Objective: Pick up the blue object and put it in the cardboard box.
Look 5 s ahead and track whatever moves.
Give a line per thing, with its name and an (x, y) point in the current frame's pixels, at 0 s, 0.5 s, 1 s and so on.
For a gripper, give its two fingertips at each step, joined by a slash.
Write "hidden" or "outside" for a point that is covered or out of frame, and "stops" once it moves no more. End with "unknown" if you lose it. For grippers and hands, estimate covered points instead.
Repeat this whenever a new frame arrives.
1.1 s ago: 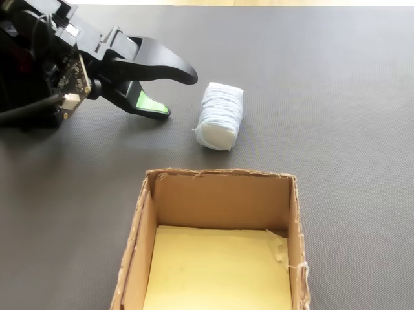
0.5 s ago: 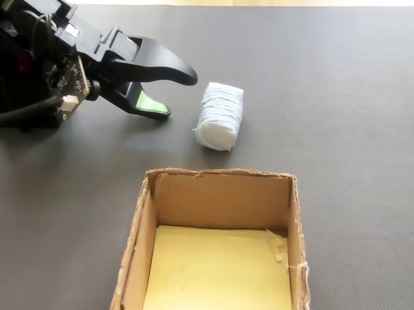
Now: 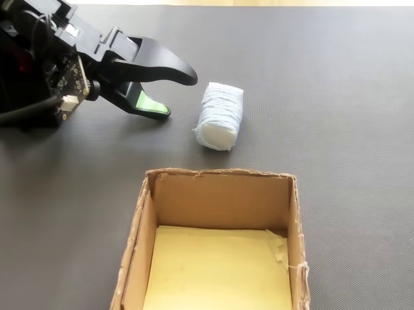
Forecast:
light blue yarn spool: (220, 117) (220, 117) (220, 117) (220, 117) (220, 117) (220, 117) (219, 117) (216, 118) (220, 116) (245, 104) (234, 88)
black robot gripper: (195, 81)/(168, 114) (195, 81)/(168, 114) (195, 81)/(168, 114) (197, 81)/(171, 114) (206, 85)/(174, 113) (214, 90)/(176, 112) (223, 97)/(180, 112) (231, 112)/(189, 119) (244, 121)/(203, 125) (269, 101)/(230, 119) (256, 82)/(219, 106)

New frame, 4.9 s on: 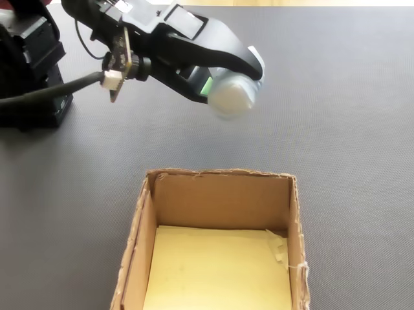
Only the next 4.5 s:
light blue yarn spool: (236, 83) (226, 108) (216, 133) (202, 174) (232, 294) stops
black robot gripper: (259, 76)/(221, 100) (245, 104)/(214, 127) (232, 132)/(208, 155) (216, 177)/(197, 198) (217, 177)/(202, 199) (241, 83)/(224, 130) (259, 8)/(239, 63) (228, 33)/(204, 76) (197, 84)/(168, 114) (196, 83)/(168, 114)

